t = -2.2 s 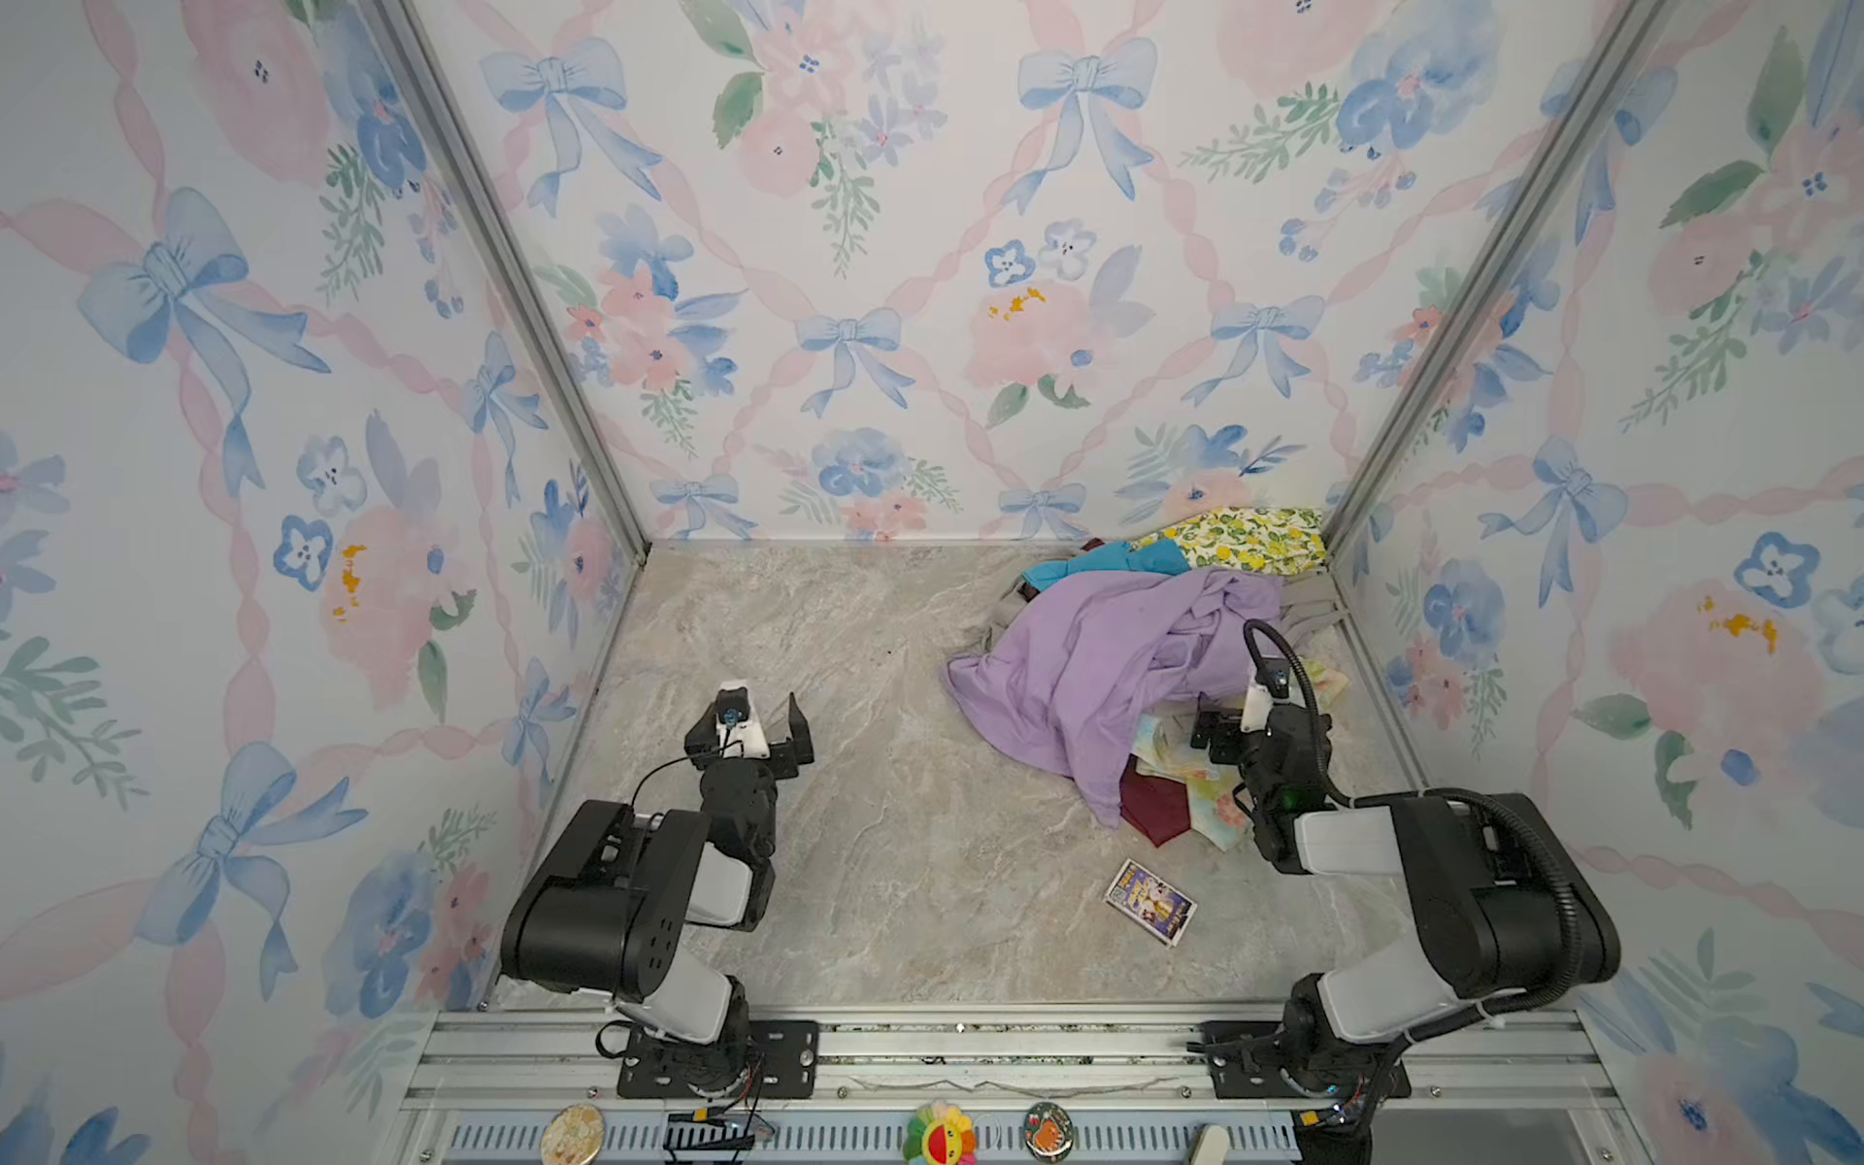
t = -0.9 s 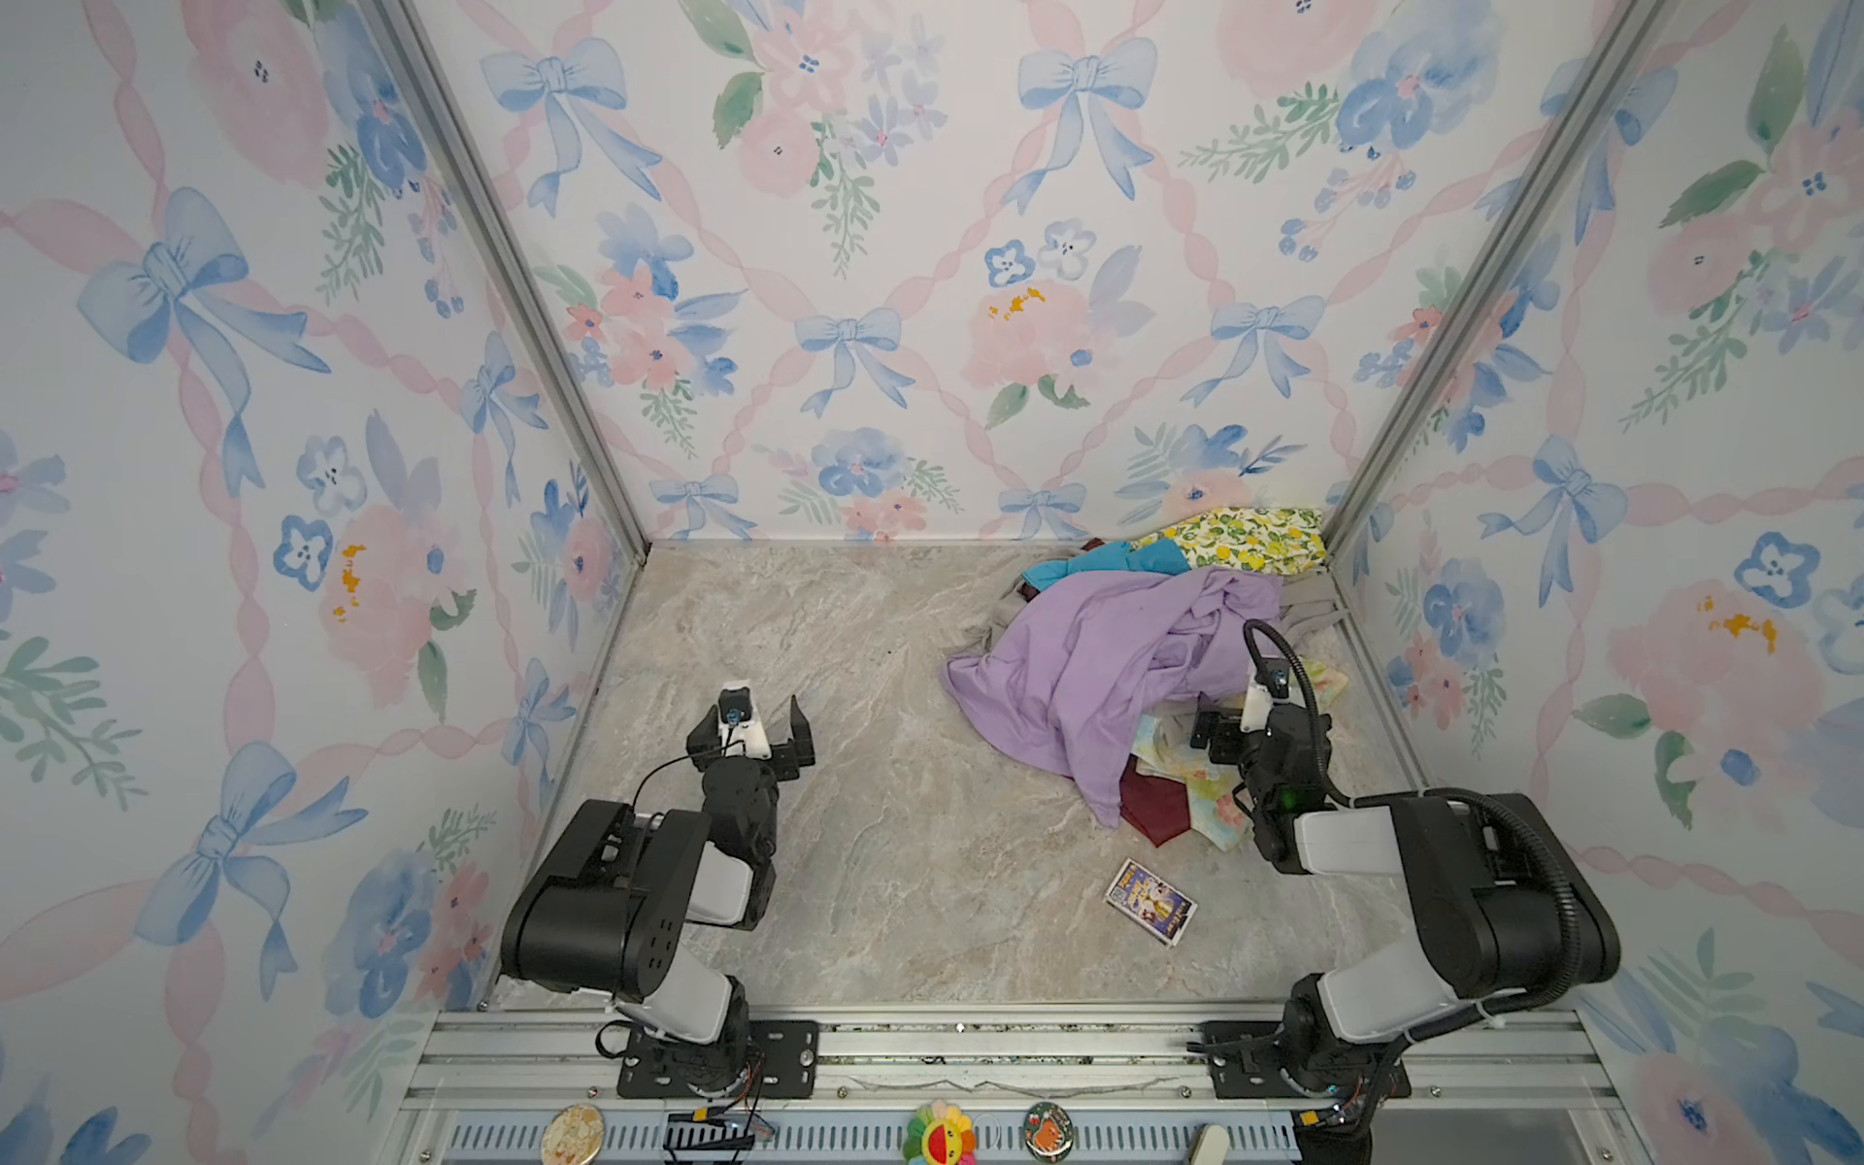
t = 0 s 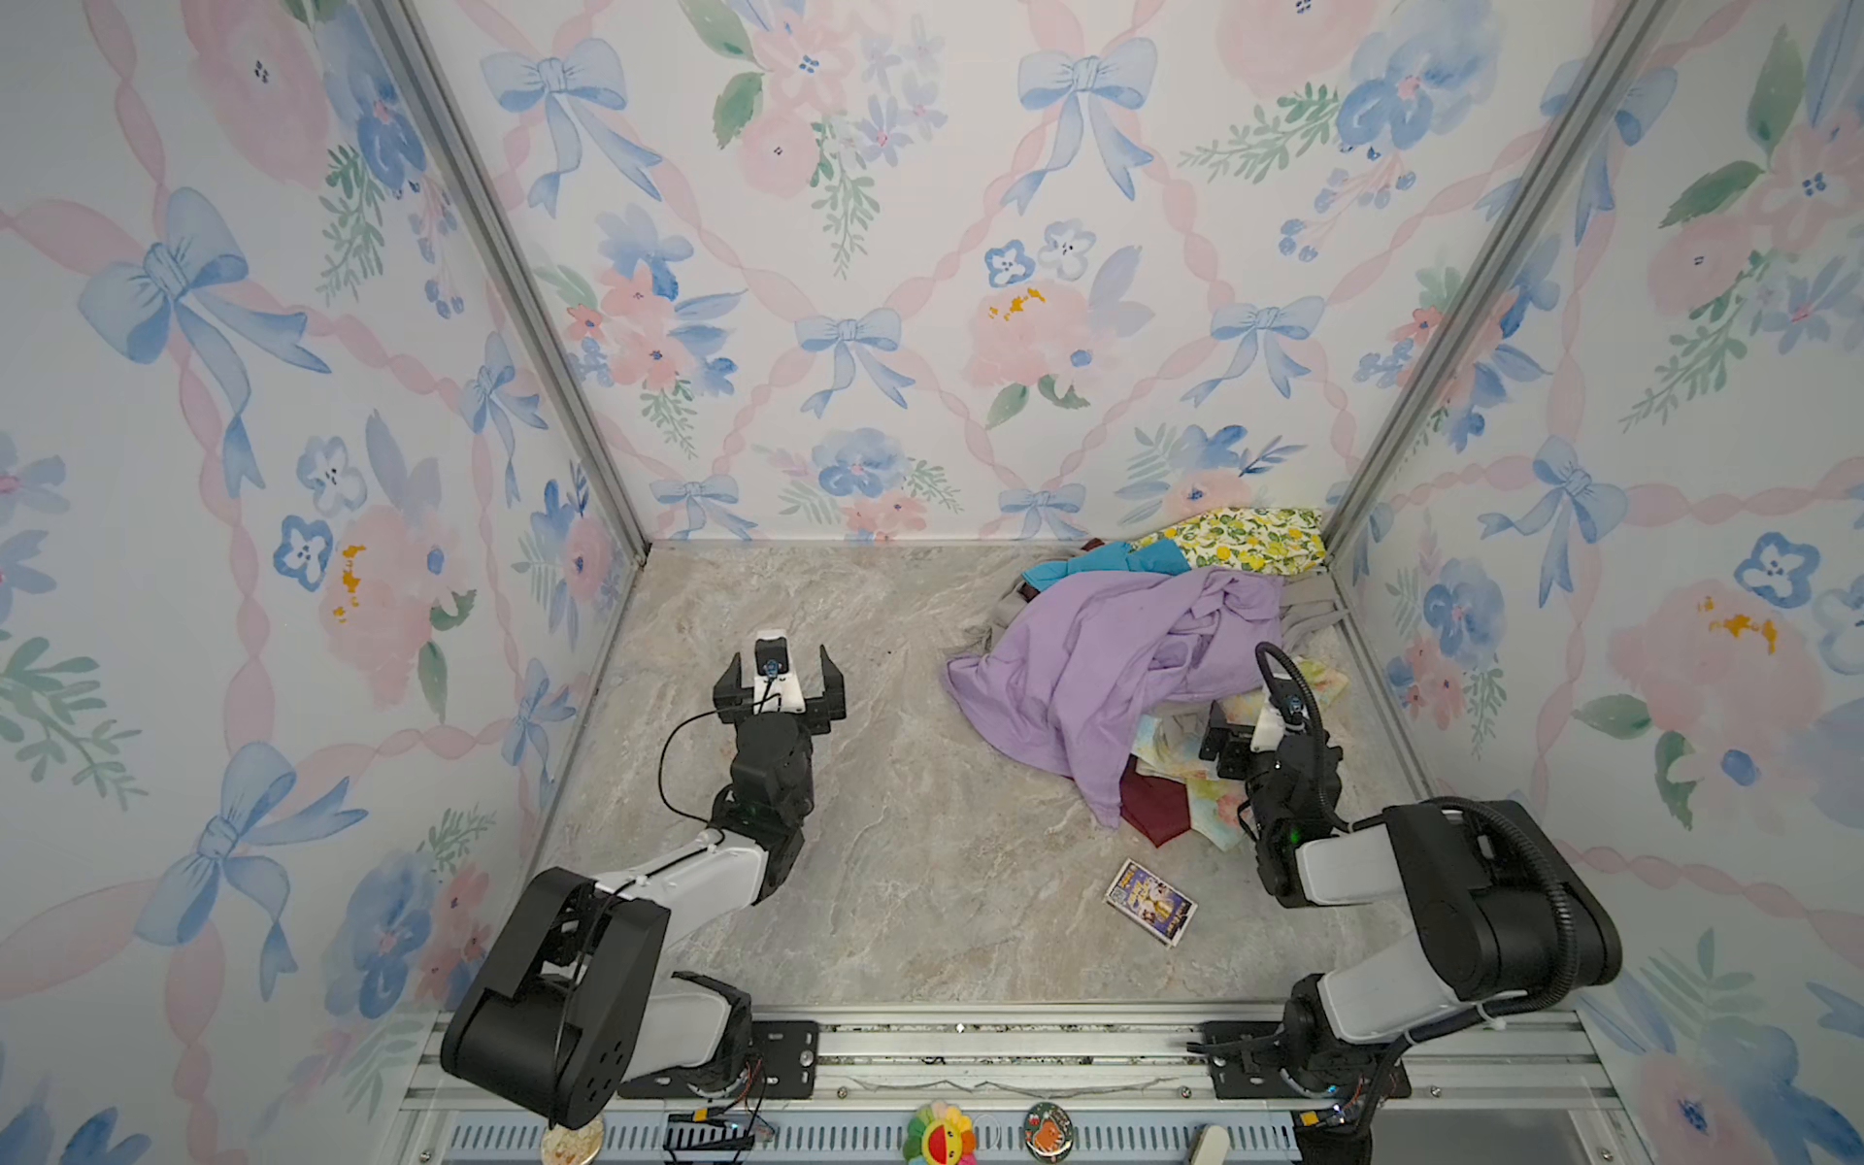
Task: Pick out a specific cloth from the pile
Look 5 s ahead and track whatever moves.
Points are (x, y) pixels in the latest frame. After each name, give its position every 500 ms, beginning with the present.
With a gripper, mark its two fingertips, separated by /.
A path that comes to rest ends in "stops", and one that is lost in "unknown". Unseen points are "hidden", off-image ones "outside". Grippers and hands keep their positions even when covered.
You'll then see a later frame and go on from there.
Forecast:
maroon cloth: (1153, 798) (1153, 798) (1153, 798) (1153, 798) (1153, 798) (1153, 798) (1153, 798) (1153, 798) (1156, 793) (1185, 715) (1208, 599)
robot's left gripper: (742, 656)/(822, 650) (787, 628)/(864, 630) (808, 630)/(882, 630) (840, 621)/(907, 620) (886, 636)/(948, 640) (924, 658)/(986, 669) (924, 662)/(985, 675) (944, 661)/(1003, 684) (945, 671)/(1003, 693) (945, 671)/(1003, 693) (954, 642)/(1013, 666)
robot's right gripper: (1214, 705)/(1287, 712) (1217, 712)/(1292, 721) (1269, 662)/(1354, 683) (1263, 636)/(1347, 667) (1203, 727)/(1277, 749) (1152, 815)/(1210, 821) (1128, 827)/(1169, 823) (1131, 815)/(1161, 813) (1142, 809)/(1143, 809) (1213, 662)/(1215, 662) (1258, 460)/(1260, 460)

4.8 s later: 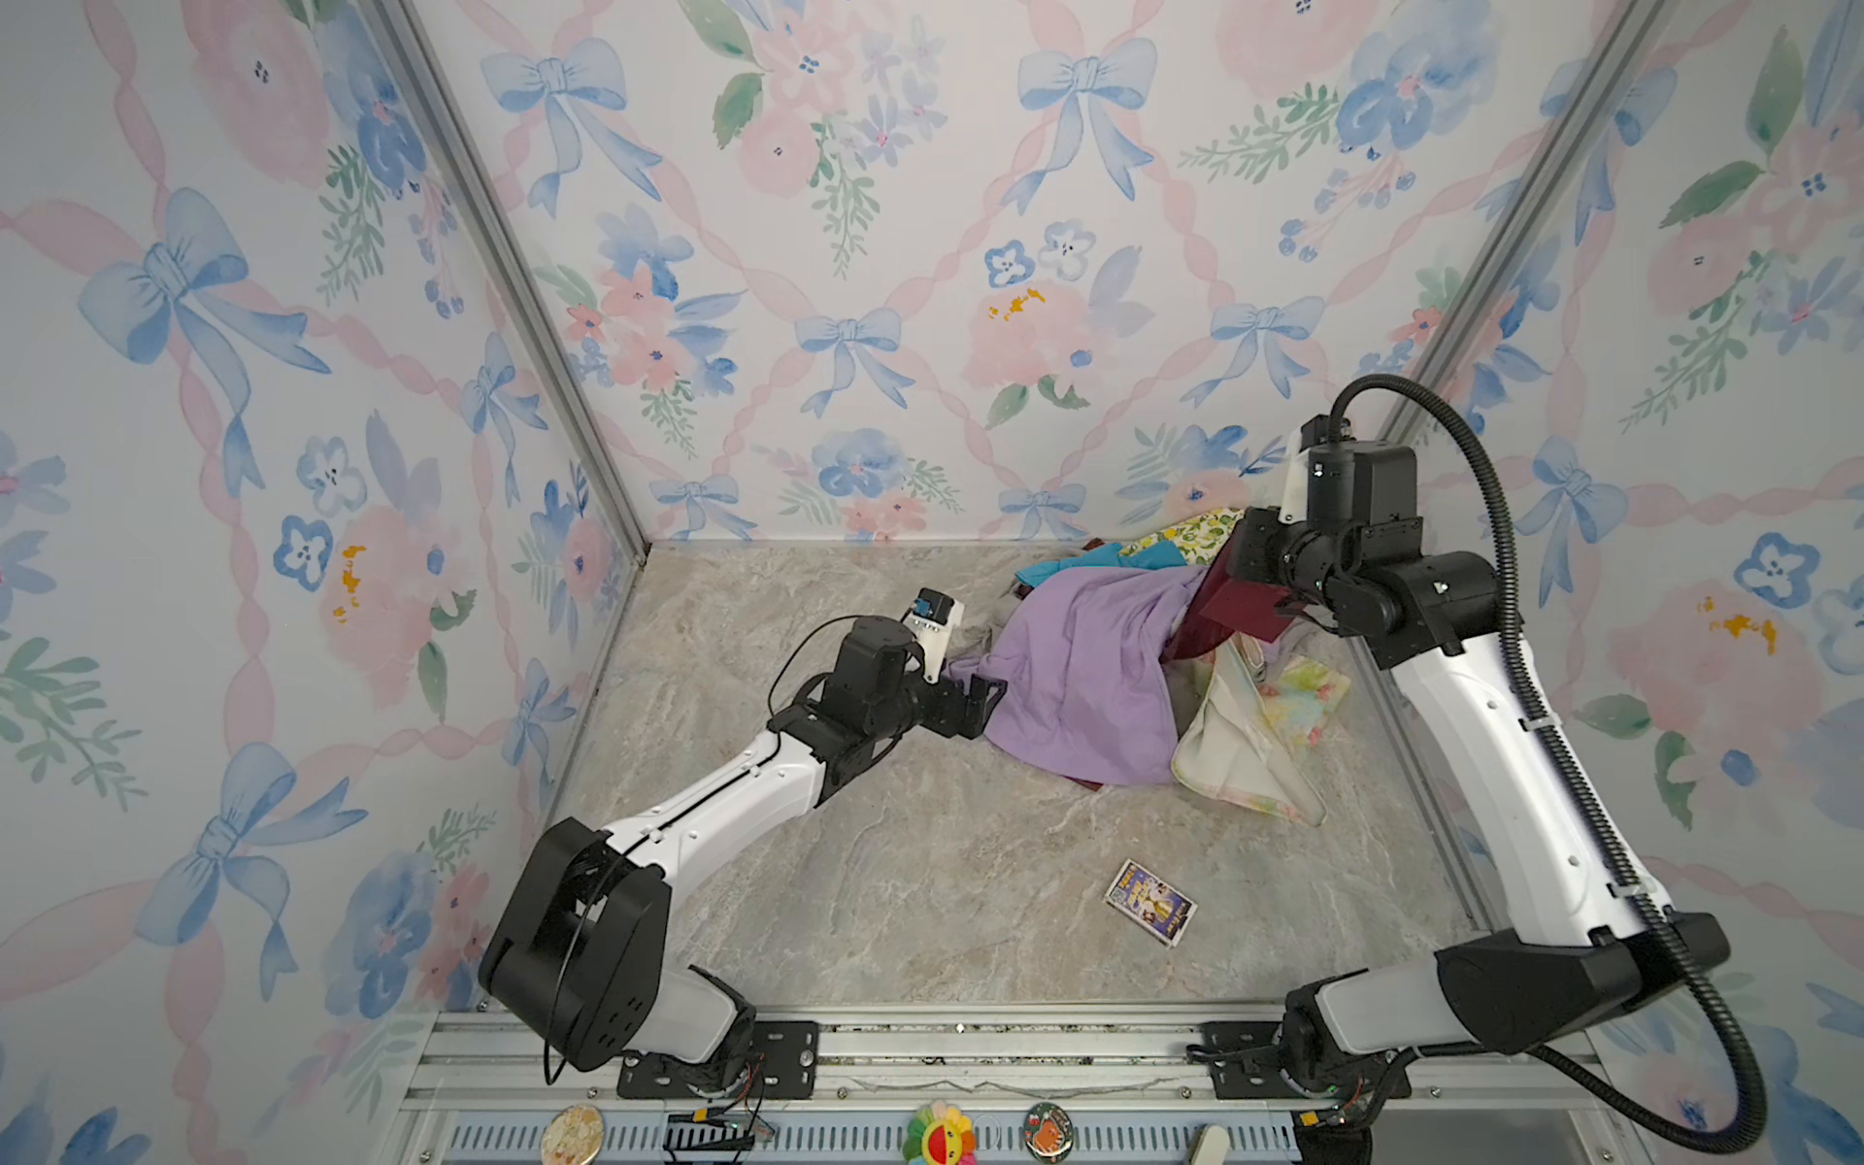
maroon cloth: (1215, 620) (1197, 568) (1206, 591) (1200, 594) (1180, 589) (1188, 559) (1198, 529) (1187, 525) (1151, 568) (1156, 588) (1159, 612)
pastel floral cloth: (1252, 731) (1226, 737) (1226, 743) (1226, 749) (1226, 751) (1222, 753) (1217, 755) (1217, 757) (1241, 766) stops
robot's left gripper: (946, 664)/(1004, 687) (1031, 608)/(1093, 643) (1139, 581)/(1200, 618) (1174, 539)/(1217, 567) (1186, 521)/(1188, 522) (1234, 423)/(1236, 423) (1227, 425)/(1229, 426) (1216, 422)/(1218, 423) (1132, 367)/(1135, 367) (1128, 437)/(1131, 438) (1157, 528)/(1161, 533)
robot's right gripper: (1256, 527)/(1258, 528) (1236, 434)/(1238, 435) (1235, 490)/(1237, 490) (1215, 490)/(1217, 491) (1221, 547)/(1223, 547) (1192, 602)/(1243, 614) (1148, 613)/(1203, 613) (1168, 588)/(1170, 588) (1235, 457)/(1237, 458) (1251, 336)/(1253, 336) (1204, 386)/(1205, 386)

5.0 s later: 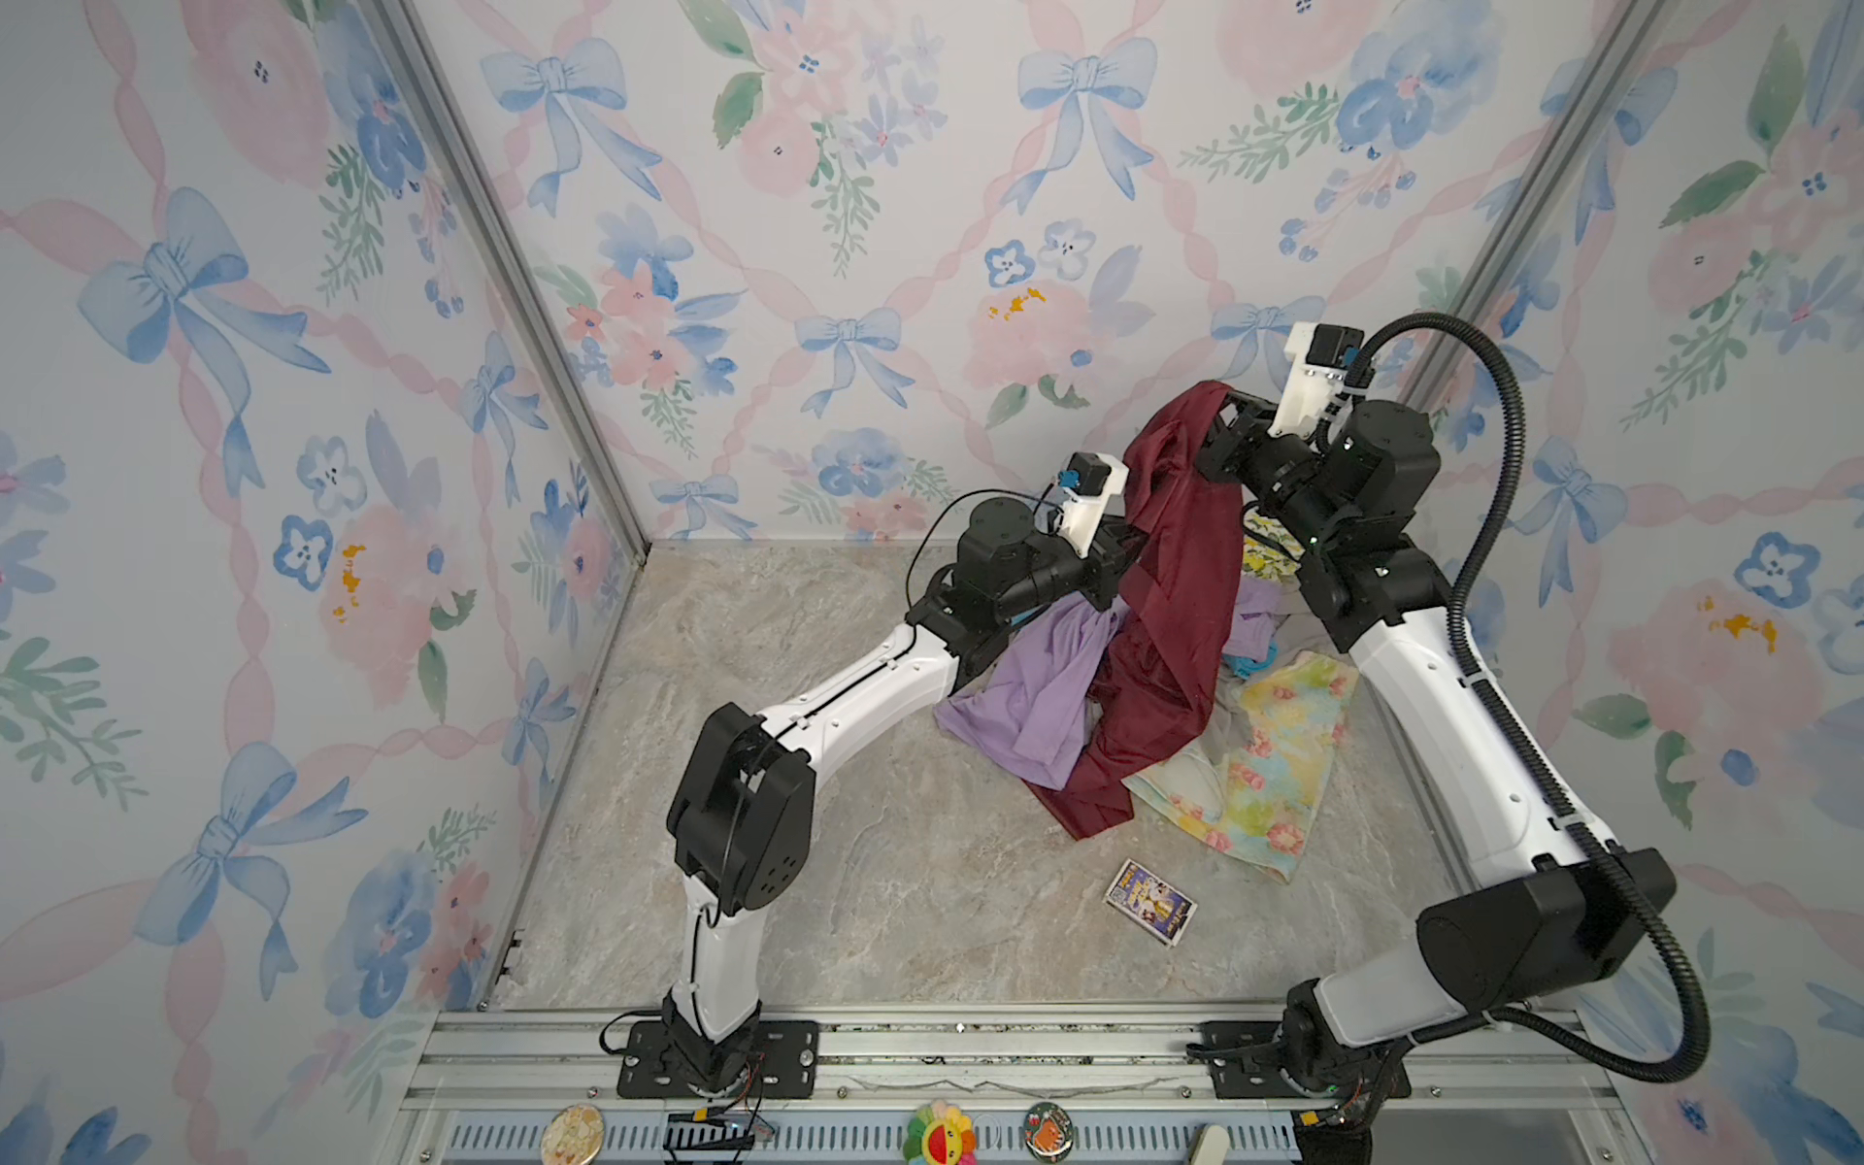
maroon cloth: (1159, 612) (1164, 612) (1160, 630) (1164, 628) (1185, 574) (1181, 492) (1051, 384) (872, 431) (763, 478) (723, 469) (704, 459)
robot's left gripper: (1157, 528)/(1161, 533) (1156, 556)/(1195, 598) (1172, 541)/(1227, 582) (1202, 517)/(1204, 518) (1228, 441)/(1231, 442) (1228, 316)/(1232, 317) (1067, 208)/(1071, 209) (830, 198)/(835, 198) (627, 256)/(630, 255) (470, 272)/(473, 270) (655, 285)/(658, 284)
robot's right gripper: (1204, 386)/(1205, 386) (1217, 392)/(1219, 392) (1189, 416)/(1191, 417) (1234, 475)/(1236, 475) (1222, 579)/(1294, 586) (1211, 621)/(1283, 623) (1148, 647)/(1218, 635) (1135, 648)/(1203, 633) (1111, 646)/(1177, 627) (1071, 662)/(1135, 635) (1069, 670)/(1133, 643)

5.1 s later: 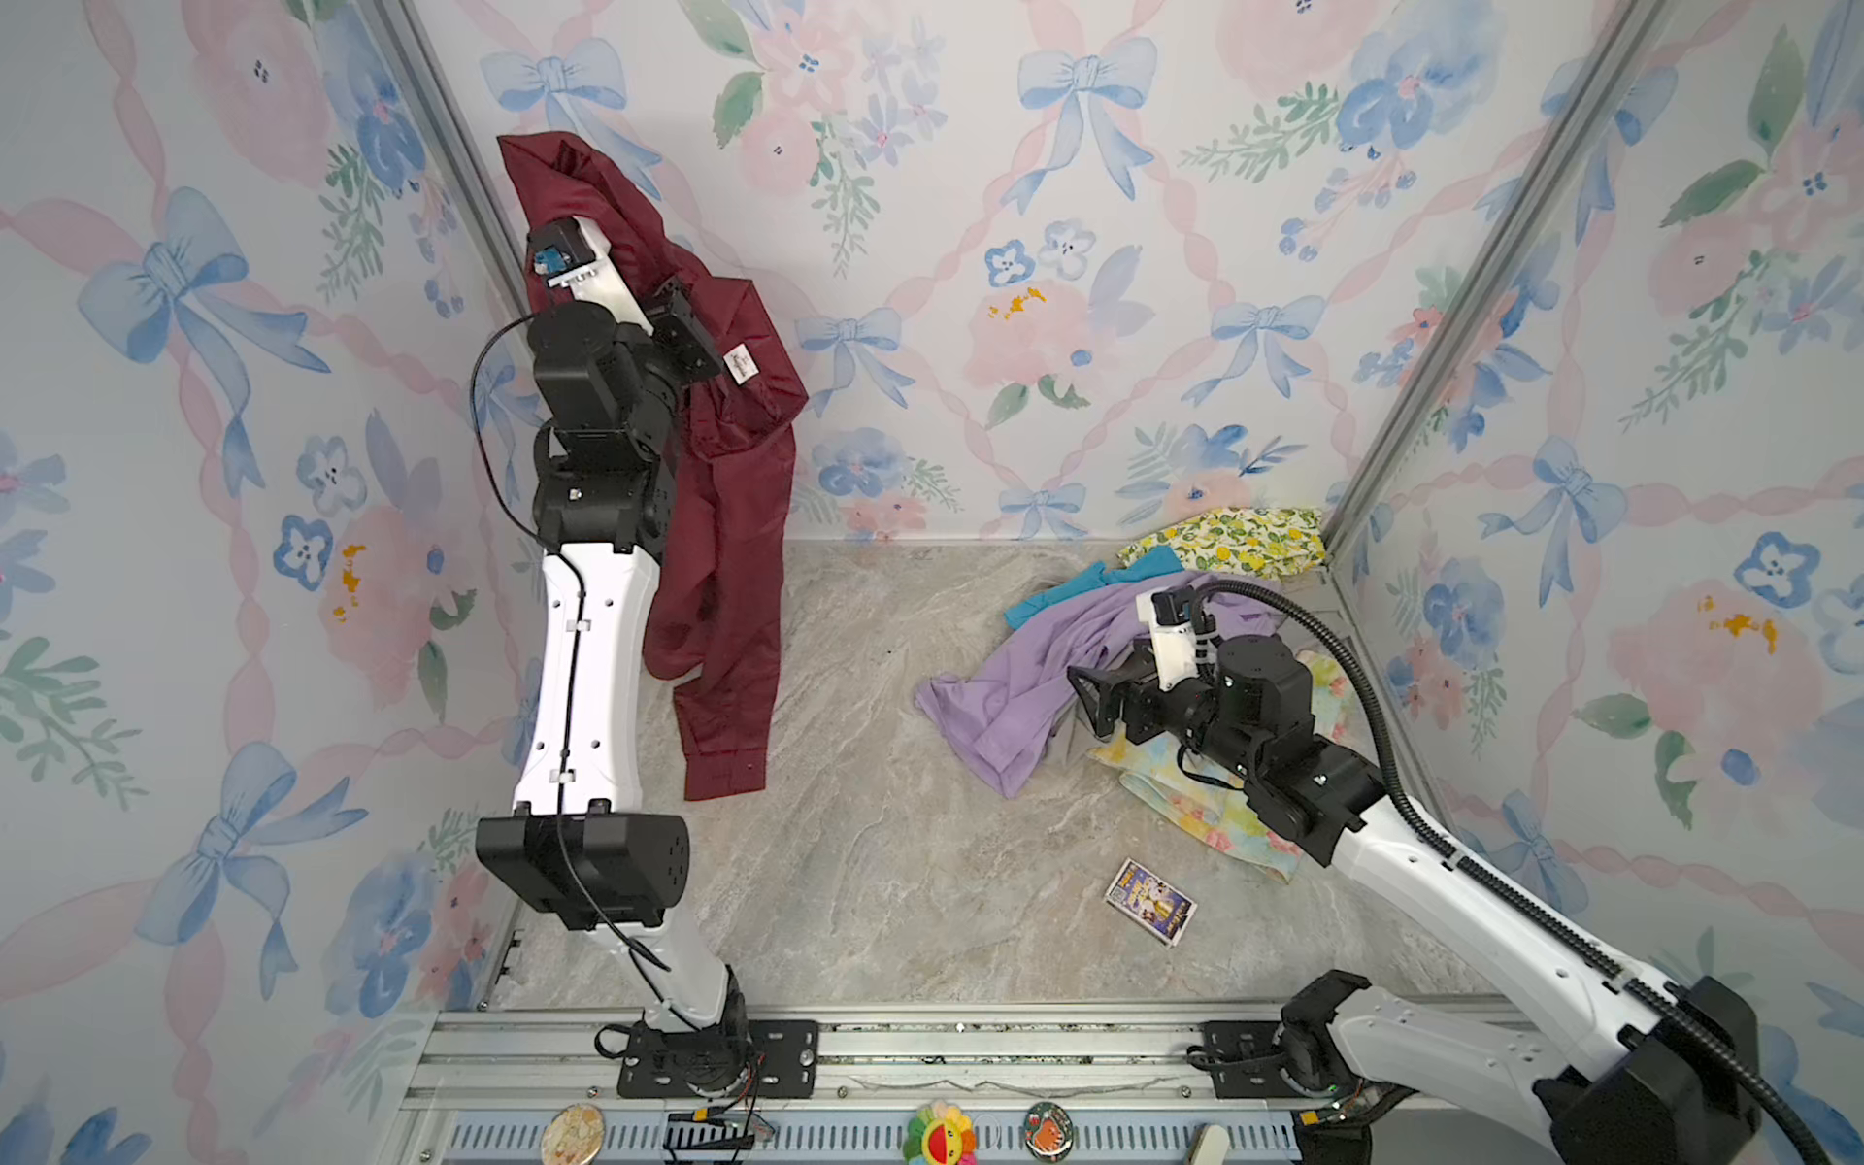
maroon cloth: (702, 457) (757, 542) (772, 614) (777, 645) (759, 638) (744, 635) stops
robot's left gripper: (670, 285)/(673, 284) (714, 370)/(716, 369) (746, 572)/(749, 571) (802, 701)/(805, 700) (770, 702)/(772, 701) (746, 699)/(749, 698) (706, 668)/(761, 654) (707, 650)/(768, 637) (733, 717)/(782, 705) (731, 711)/(793, 697) (696, 714)/(772, 696)
robot's right gripper: (1069, 672)/(1132, 645) (1064, 673)/(1127, 647) (1063, 685)/(1125, 661) (1068, 695)/(1130, 675) (1078, 697)/(1141, 679) (1075, 702)/(1138, 686) (1077, 695)/(1142, 677) (1084, 695)/(1150, 676) (1084, 694)/(1150, 675) (1082, 702)/(1147, 681) (1183, 702)/(1262, 700)

